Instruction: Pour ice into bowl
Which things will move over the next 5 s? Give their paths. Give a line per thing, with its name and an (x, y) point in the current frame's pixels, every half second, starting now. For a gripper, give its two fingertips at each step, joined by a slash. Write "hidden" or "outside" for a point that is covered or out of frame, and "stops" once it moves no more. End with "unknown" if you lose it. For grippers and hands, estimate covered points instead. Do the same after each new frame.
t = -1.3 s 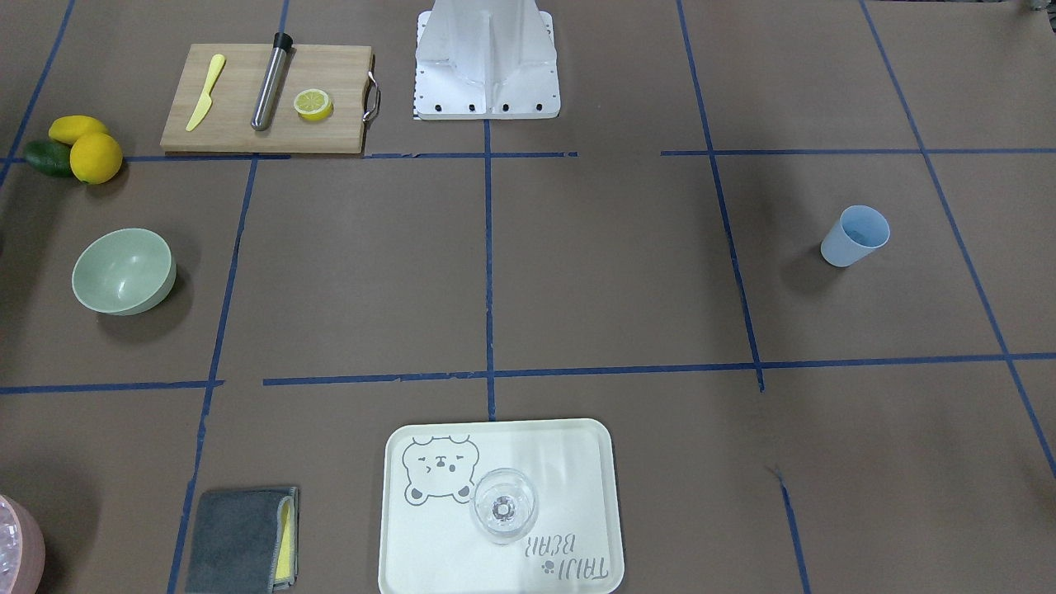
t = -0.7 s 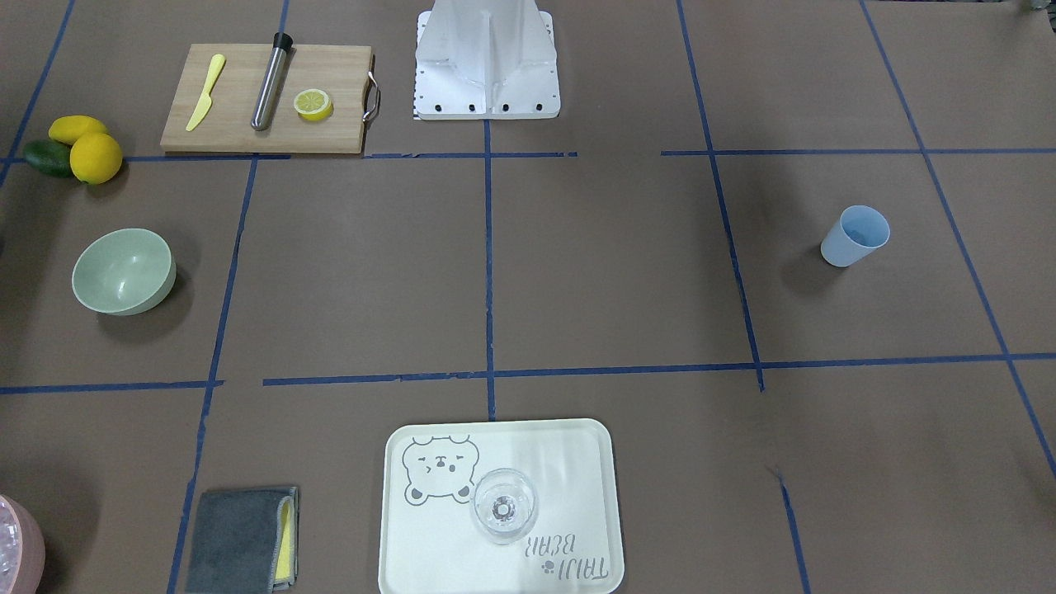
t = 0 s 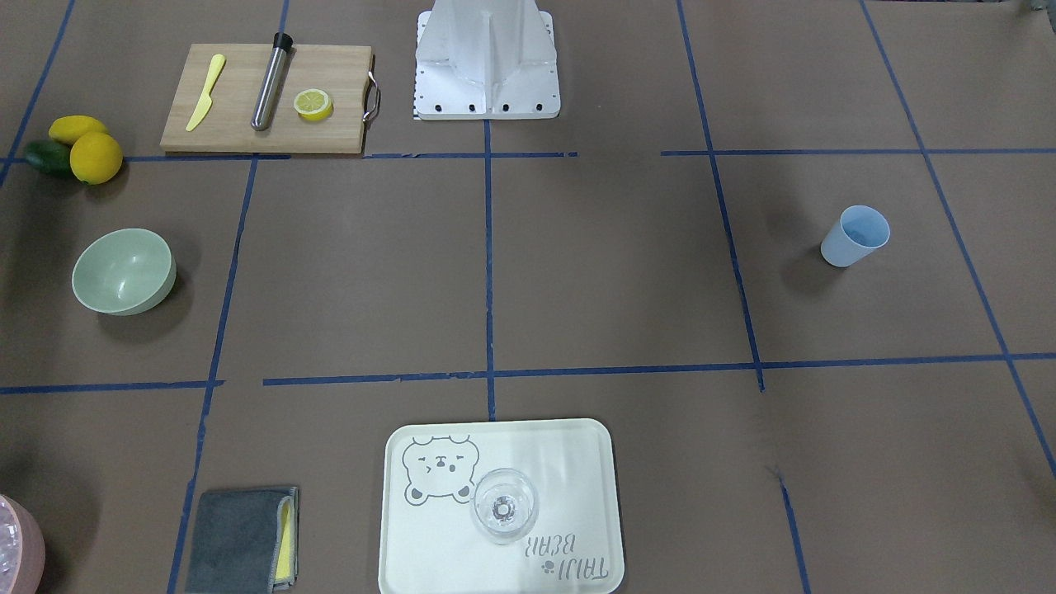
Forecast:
green bowl: (124, 272) (124, 272) (124, 272) (126, 271) (141, 257) (156, 244) (254, 236) (406, 226) (526, 224) (571, 249) (593, 261)
robot's left gripper: outside (1050, 202)/(974, 190) (1036, 183)/(963, 174) (1025, 179)/(953, 169) (1005, 181)/(935, 171) (976, 184)/(908, 174) (979, 165)/(912, 156) (923, 173)/(864, 167) (886, 182)/(833, 181) (880, 191)/(829, 191) (874, 205)/(822, 206)
robot's right gripper: outside (24, 305)/outside (87, 281)/(32, 287) (106, 271)/(51, 276) (101, 272)/(75, 275) (106, 256)/(104, 256) (201, 243)/(199, 243) (388, 225)/(386, 226) (494, 228)/(491, 228) (538, 254)/(536, 254) (552, 260)/(550, 260)

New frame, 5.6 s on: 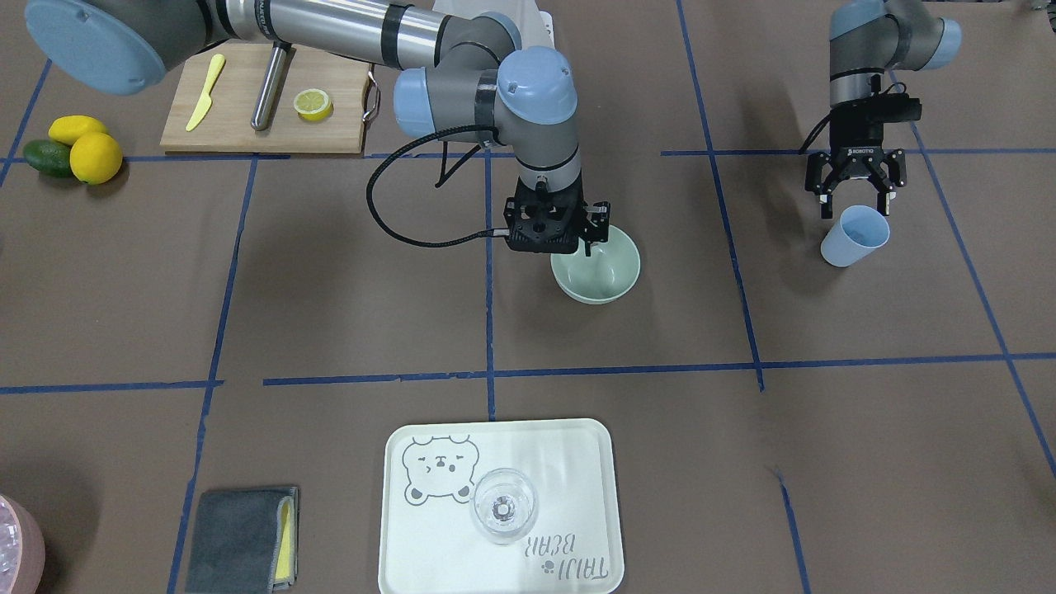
light blue cup: (855, 236) (855, 236) (857, 236) (859, 237) (856, 239) (836, 243) (816, 248) (768, 249) (705, 249) (649, 248) (658, 237)
robot's left gripper: (881, 217)/(829, 219) (866, 225)/(815, 228) (874, 232)/(822, 236) (885, 242)/(834, 247) (880, 250)/(830, 254) (875, 262)/(836, 265) (846, 272)/(802, 270) (752, 288)/(707, 281) (712, 289)/(666, 287) (680, 271)/(638, 275) (688, 254)/(656, 265)
robot's right gripper: (581, 252)/(539, 250) (566, 244)/(507, 238) (515, 251)/(455, 246) (499, 257)/(439, 252) (494, 259)/(435, 253) (491, 260)/(432, 254) (469, 256)/(411, 253) (450, 249)/(392, 248) stops

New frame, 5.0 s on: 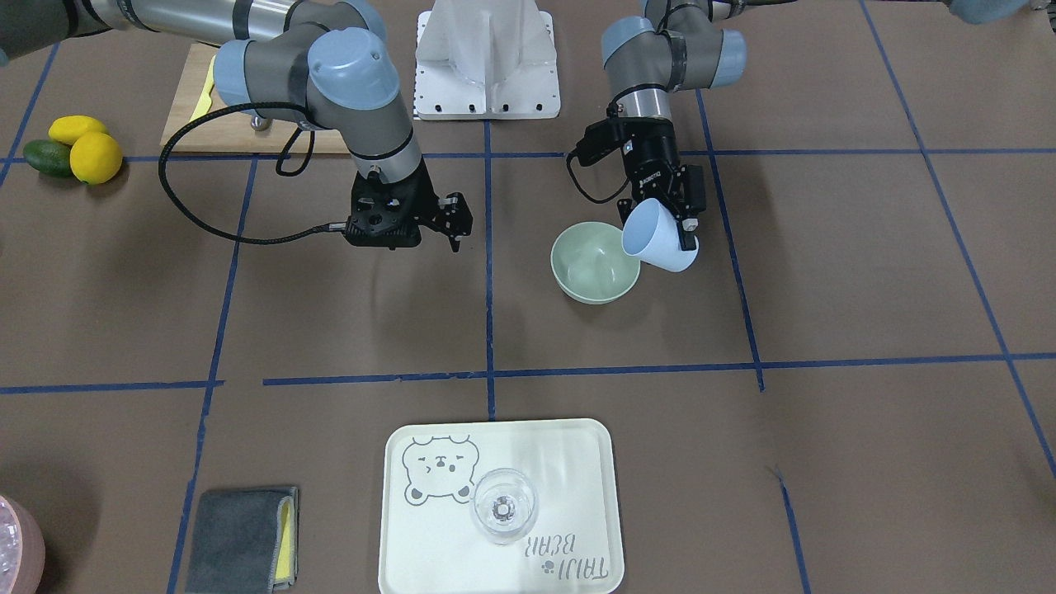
light blue cup: (658, 236) (667, 237) (676, 238) (678, 237) (679, 236) (679, 231) (677, 219) (675, 207) (719, 204) (772, 206) (825, 213)
robot's left gripper: (689, 253)/(657, 265) (693, 247)/(676, 263) (692, 247)/(689, 262) (691, 245)/(698, 259) (691, 244)/(700, 259) (691, 244)/(700, 258) (688, 231)/(692, 246) (692, 224)/(681, 231) (739, 222)/(703, 226) (809, 230)/(761, 231) (870, 246)/(823, 241)
robot's right gripper: (453, 247)/(395, 246) (453, 247)/(396, 246) (453, 247)/(396, 246) (455, 246)/(397, 245) (456, 245)/(399, 245) (456, 245)/(399, 245) (456, 245)/(399, 245) (457, 245)/(400, 244) (460, 244)/(403, 243) (468, 240)/(410, 241) (499, 231)/(441, 233)

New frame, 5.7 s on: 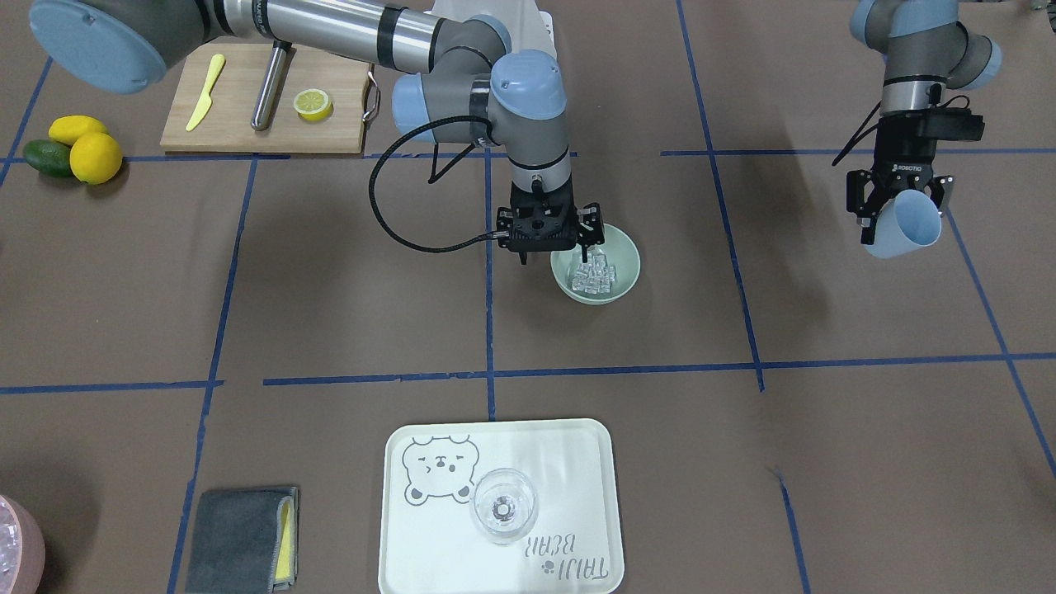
green bowl: (596, 262) (599, 259) (598, 256) (583, 257) (567, 259) (531, 262) (485, 267) (439, 271) (350, 266) (252, 258) (154, 250)
light blue cup: (903, 224) (897, 230) (889, 236) (878, 240) (867, 244) stops
ice cubes: (592, 274) (597, 268) (597, 265) (582, 266) (567, 268) (532, 272) (488, 276) (444, 280) (360, 274) (267, 266) (175, 258)
robot's left gripper: (911, 247)/(869, 245) (905, 252)/(863, 249) (898, 260)/(859, 259) (885, 267)/(846, 267) (880, 263)/(834, 263) (883, 257)/(831, 257) (884, 235)/(830, 231) (876, 210)/(823, 201) (883, 185)/(827, 172) (938, 194)/(870, 180) (1005, 227)/(922, 215)
robot's right gripper: (578, 259)/(523, 261) (574, 260)/(542, 262) (563, 260)/(560, 261) (568, 260)/(565, 260) (528, 261)/(524, 262) (492, 273)/(489, 273) (465, 275)/(461, 275) (401, 279)/(397, 279) (305, 255)/(302, 255) (196, 249)/(192, 250) (114, 258)/(111, 258)

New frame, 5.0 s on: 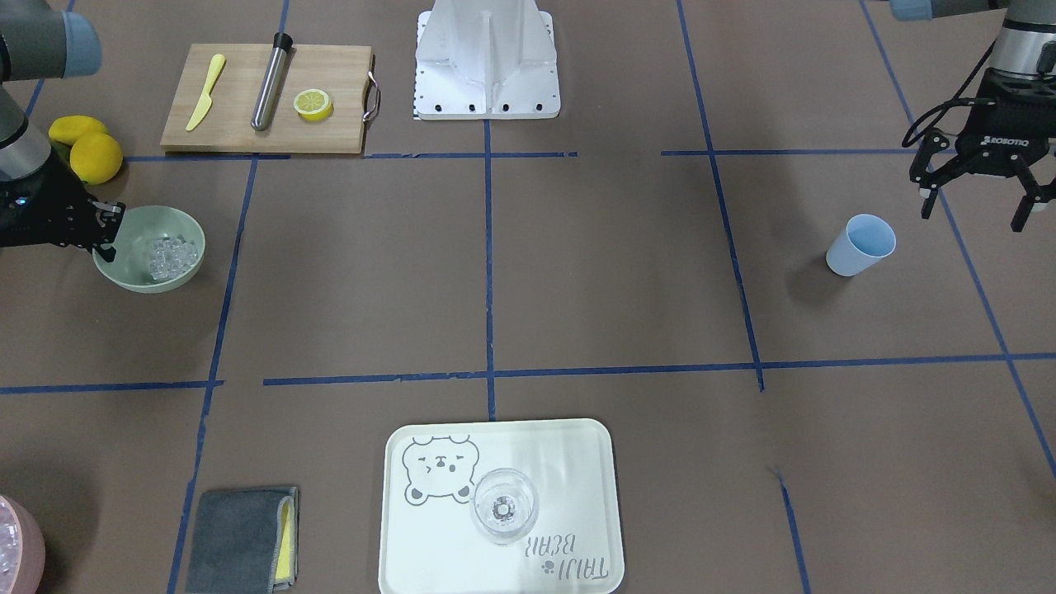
green bowl: (148, 249) (121, 261) (101, 269) stops
ice cubes: (170, 257) (142, 266) (122, 272) stops
robot's left gripper: (1008, 228)/(925, 216) outside/(969, 225) outside/(1015, 215) outside/(1024, 212) outside outside outside stops
robot's right gripper: (112, 258)/(108, 259) (82, 267)/(79, 267) (62, 275)/(32, 275) outside outside outside outside outside outside stops

